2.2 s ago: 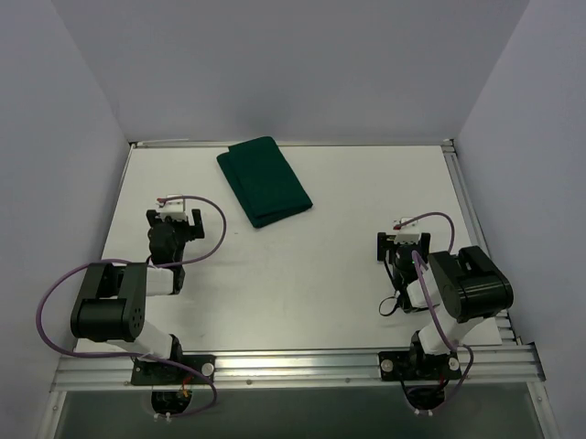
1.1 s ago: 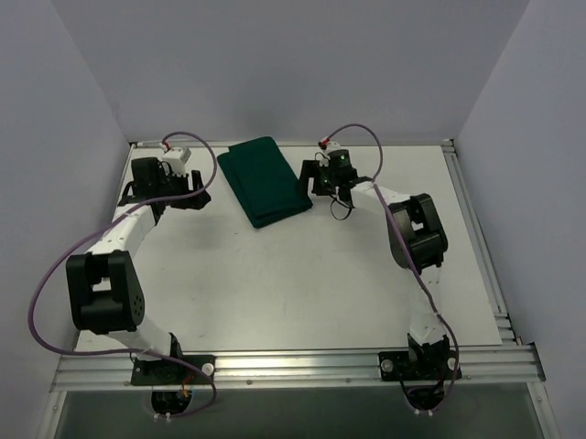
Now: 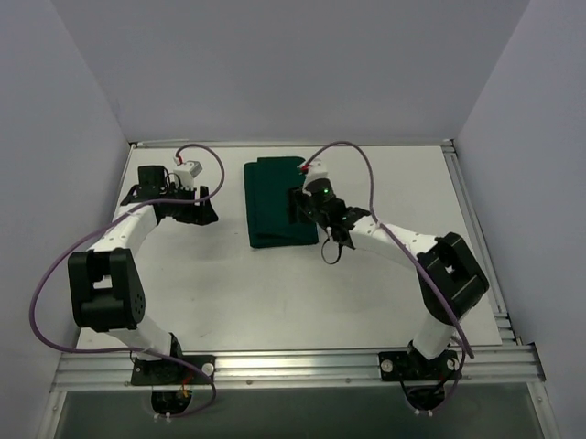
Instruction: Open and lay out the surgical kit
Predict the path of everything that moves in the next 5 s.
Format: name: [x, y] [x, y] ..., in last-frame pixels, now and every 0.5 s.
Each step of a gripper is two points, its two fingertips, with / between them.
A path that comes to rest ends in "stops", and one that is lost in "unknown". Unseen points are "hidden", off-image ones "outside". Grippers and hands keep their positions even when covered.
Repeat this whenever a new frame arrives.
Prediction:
dark green surgical cloth: [280, 202] [280, 202] [280, 202] [286, 205] [303, 205] [317, 206] [317, 206] [312, 206] [297, 207] [287, 209] [287, 209]
robot's left gripper: [201, 214]/[217, 217] [200, 213]/[216, 217] [201, 213]/[217, 217] [224, 210]/[238, 219] [294, 216]/[303, 235] [315, 227]/[321, 246] [317, 234]/[318, 237] [288, 203]/[288, 203] [203, 222]/[203, 222] [184, 244]/[192, 245] [165, 190]/[178, 190]
robot's right gripper: [288, 211]/[308, 206] [257, 235]/[271, 221] [262, 224]/[264, 222] [333, 195]/[335, 195] [381, 219]/[383, 220] [379, 232]/[386, 235] [380, 234]/[385, 236] [383, 238]/[385, 239] [382, 240]/[384, 241] [379, 240]/[387, 244] [378, 181]/[386, 183]

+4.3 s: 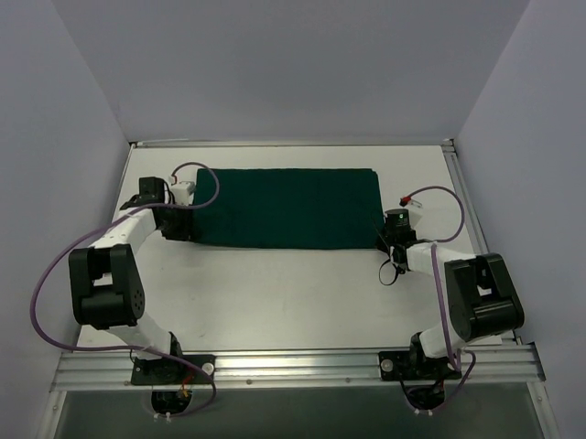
robot's left gripper: [193, 239]/[195, 239] [165, 225]/[179, 226] [184, 175]/[195, 174] [196, 168]/[206, 167] [205, 170]/[211, 169] [201, 172]/[211, 171] [199, 168]/[209, 168] [195, 175]/[206, 176] [194, 174]/[202, 175] [199, 178]/[202, 178] [201, 175]/[201, 175]
robot's right gripper: [381, 241]/[384, 242] [377, 211]/[392, 215] [373, 179]/[380, 180] [367, 174]/[374, 175] [366, 173]/[375, 174] [369, 172]/[378, 173] [370, 171]/[372, 171] [368, 171]/[371, 171] [368, 171]/[370, 171] [368, 172]/[370, 172] [370, 167]/[372, 167]

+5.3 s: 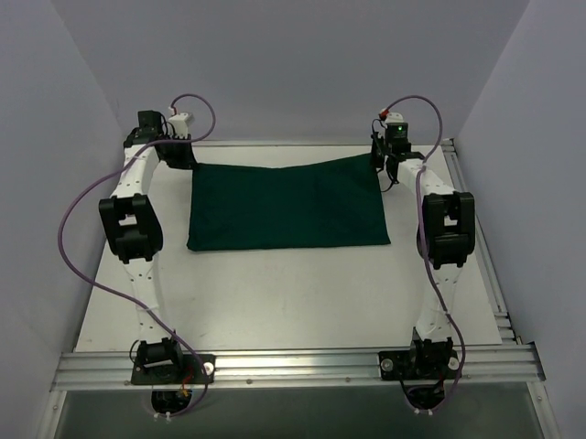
dark green surgical cloth: [288, 205] [288, 208] [288, 215] [282, 222] [278, 228] [277, 229] [277, 229] [277, 230] [280, 236] [282, 252] [278, 265]
robot's left gripper: [198, 167]/[198, 167] [200, 181]/[200, 181] [199, 232]/[199, 232] [189, 279]/[189, 279] [178, 292]/[178, 292] [178, 294]/[178, 294] [179, 295]/[179, 295] [178, 287]/[178, 287] [177, 279]/[177, 279] [173, 280]/[173, 281] [171, 233]/[174, 245]
robot's right gripper: [371, 159]/[374, 159] [374, 175]/[376, 175] [375, 193]/[381, 193] [374, 189]/[390, 191] [359, 219]/[376, 223] [357, 234]/[371, 238] [358, 230]/[366, 233] [369, 235]/[371, 236] [389, 278]/[391, 280] [399, 307]/[403, 310] [389, 260]/[410, 270]

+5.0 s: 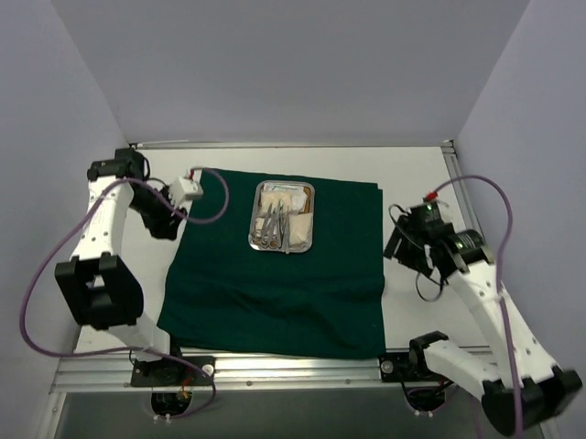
dark green surgical cloth: [277, 266] [278, 266] [280, 263] [289, 250] [297, 241] [298, 241] [298, 241] [296, 244] [292, 251] [292, 254] [296, 256]
metal tray of surgical instruments and gauze: [282, 216] [282, 215] [282, 211] [288, 200] [293, 193] [294, 193] [294, 193] [300, 198] [316, 213] [329, 223] [346, 230]
robot's left gripper: [172, 226]/[176, 237] [181, 215]/[196, 218] [197, 217]/[198, 217] [209, 205]/[209, 205] [205, 203]/[211, 203] [209, 230]/[216, 233] [208, 247]/[216, 250] [207, 246]/[217, 251] [203, 246]/[213, 250] [205, 223]/[218, 228] [208, 206]/[224, 209]
robot's right gripper: [386, 254]/[408, 263] [371, 208]/[389, 212] [368, 190]/[370, 190] [372, 168]/[374, 168] [375, 160]/[385, 164] [345, 165]/[356, 167] [317, 177]/[325, 178] [316, 177]/[318, 178] [343, 200]/[345, 201] [358, 209]/[361, 209] [373, 217]/[375, 218]

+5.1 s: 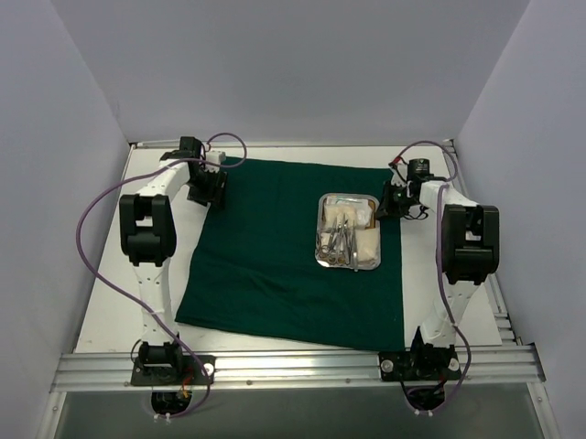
dark green surgical cloth: [297, 256] [300, 256] [302, 255] [301, 254] [296, 252] [288, 251] [288, 250] [290, 242] stops
metal tray of surgical instruments and gauze: [349, 231] [356, 230] [360, 230] [359, 228] [354, 226] [346, 224] [346, 224] [345, 214] stops
robot's left gripper: [209, 205]/[224, 207] [219, 204]/[231, 205] [232, 206]/[232, 206] [227, 205]/[227, 205] [215, 204]/[215, 204] [211, 203]/[211, 203] [211, 205]/[211, 205] [204, 202]/[211, 201] [175, 213]/[188, 214] [186, 201]/[200, 201] [203, 208]/[211, 208]
robot's right gripper: [376, 217]/[378, 217] [386, 214]/[390, 215] [397, 197]/[409, 200] [384, 184]/[389, 186] [376, 167]/[377, 167] [374, 172]/[387, 176] [375, 174]/[377, 175] [370, 165]/[378, 167] [358, 167]/[371, 167] [239, 297]/[245, 284] [217, 314]/[220, 306]

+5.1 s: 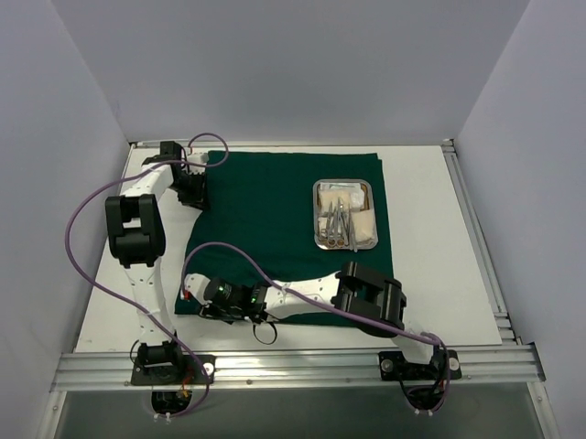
robot's left gripper: [205, 208]/[210, 208] [209, 210]/[209, 210] [203, 202]/[210, 202] [193, 255]/[198, 256] [186, 291]/[188, 293] [196, 259]/[203, 264] [186, 238]/[195, 240] stops
robot's right gripper: [217, 313]/[218, 309] [224, 324]/[225, 319] [235, 283]/[241, 275] [260, 248]/[262, 247] [273, 234]/[274, 234] [297, 199]/[303, 198] [369, 199]/[377, 200] [366, 209]/[372, 210] [369, 210]/[373, 210] [374, 210]/[380, 211] [366, 184]/[373, 185]

